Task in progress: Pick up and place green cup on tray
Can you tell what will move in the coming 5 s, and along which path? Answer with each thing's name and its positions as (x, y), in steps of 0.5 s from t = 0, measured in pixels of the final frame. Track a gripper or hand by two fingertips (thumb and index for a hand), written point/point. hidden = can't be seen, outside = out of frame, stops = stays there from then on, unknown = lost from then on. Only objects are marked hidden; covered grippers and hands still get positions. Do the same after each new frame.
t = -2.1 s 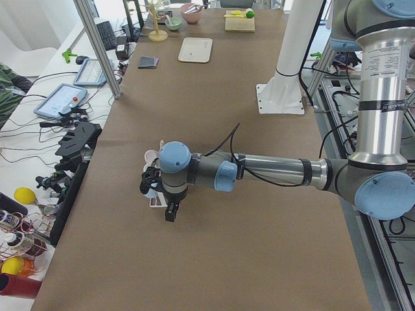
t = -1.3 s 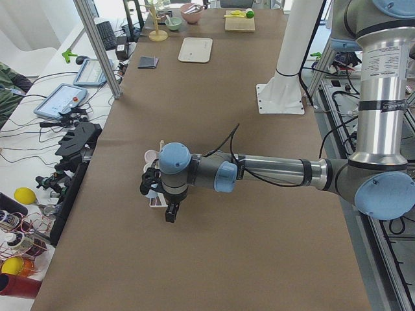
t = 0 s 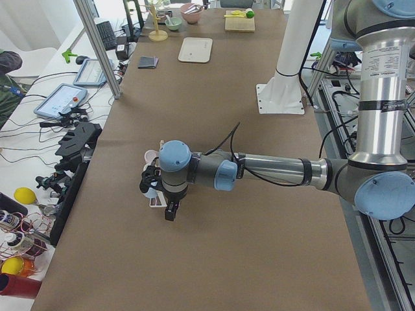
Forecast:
robot's left gripper: (172, 216)/(180, 194) (172, 216)/(180, 194) (166, 206)/(175, 185) (161, 188)/(172, 169) (168, 166)/(181, 152) (167, 146)/(184, 139) (163, 131)/(181, 131) (165, 127)/(183, 131) (172, 126)/(190, 134) (167, 120)/(184, 132) (168, 124)/(183, 136)
robot's right gripper: (207, 9)/(208, 4) (207, 10)/(209, 4) (208, 10)/(209, 5) (206, 11)/(208, 5) (204, 12)/(206, 6) (199, 20)/(202, 14) (199, 28)/(203, 22) (200, 33)/(203, 27) (202, 35)/(204, 30) (201, 37)/(203, 32) (201, 40)/(203, 35)

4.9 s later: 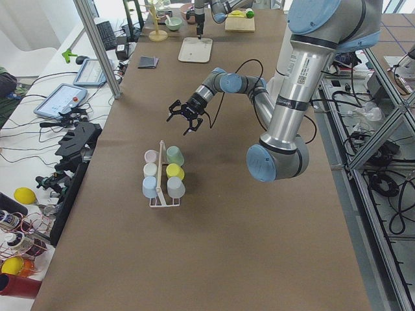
cream rectangular tray: (195, 50) (195, 50) (195, 50) (196, 52) (198, 60) (202, 76) (205, 92) (205, 95) stops
robot's left gripper: (168, 123)/(183, 135) (170, 128)/(183, 141) (170, 137)/(182, 149) (172, 144)/(183, 155) (172, 148)/(183, 158) (172, 149)/(182, 160) (172, 151)/(182, 161) (172, 152)/(181, 161) (171, 152)/(180, 161) stops
robot's right gripper: (201, 39)/(203, 35) (201, 40)/(202, 37) (201, 40)/(201, 39) (200, 39)/(200, 39) (199, 42)/(199, 41) (202, 63)/(202, 62) (206, 77)/(206, 76) (208, 82)/(208, 81) (202, 77)/(203, 76) (197, 67)/(199, 62) (194, 48)/(195, 41)

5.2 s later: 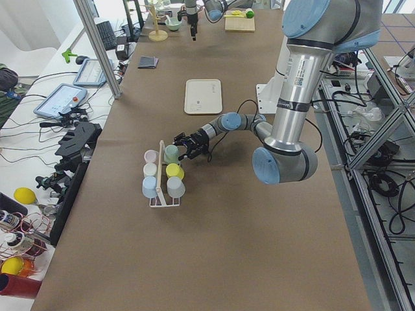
pale green cup: (171, 155) (172, 155) (173, 155) (174, 155) (175, 153) (177, 150) (177, 133) (175, 114) (175, 104) (176, 100) (179, 97)
person's hand: outside outside outside outside outside (16, 88)/(21, 90) (34, 80)/(38, 79) outside outside outside outside
robot's left gripper: (170, 149)/(178, 159) (170, 151)/(178, 161) (170, 153)/(179, 163) (170, 154)/(178, 163) (170, 151)/(178, 160) (173, 147)/(180, 157) (173, 132)/(180, 142) (171, 108)/(177, 119) (170, 99)/(176, 111) (172, 96)/(178, 108) (175, 93)/(181, 105)
robot's right gripper: (196, 40)/(197, 34) (204, 21)/(204, 15) (206, 9)/(207, 3) (207, 7)/(208, 2) stops

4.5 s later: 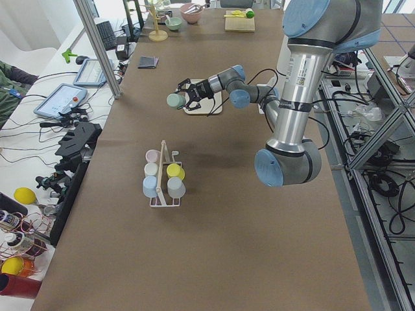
pale green cup: (176, 100) (179, 97) (183, 92) (188, 86) (192, 82) (195, 81) (198, 79) (198, 81) (198, 83) (199, 85) (200, 88)
robot's left gripper: (172, 96)/(177, 109) (175, 93)/(181, 105) (179, 88)/(185, 99) (183, 80)/(191, 89) (188, 81)/(197, 87) (193, 81)/(202, 82) (193, 78)/(203, 76) (194, 80)/(204, 77) (194, 83)/(204, 80) (196, 86)/(206, 83) (196, 89)/(205, 85)

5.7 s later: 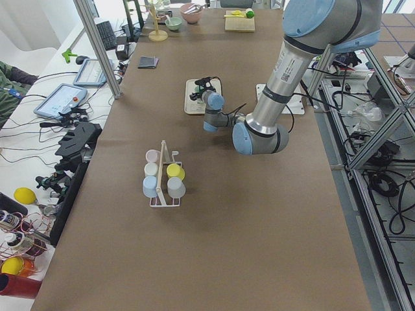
robot's left gripper: (193, 94)/(207, 89) (194, 90)/(208, 85) (191, 83)/(204, 78) (176, 83)/(189, 81) (163, 93)/(176, 95) (156, 103)/(169, 104) (147, 119)/(161, 112) (150, 154)/(159, 138) (173, 196)/(178, 175) (182, 213)/(187, 190) (180, 226)/(186, 203)

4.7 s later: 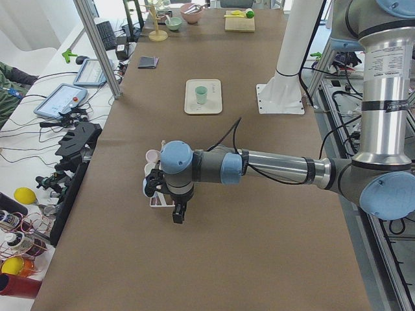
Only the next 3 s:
robot's left gripper: (181, 218)/(187, 195) (180, 227)/(186, 205) (182, 227)/(188, 204) stops

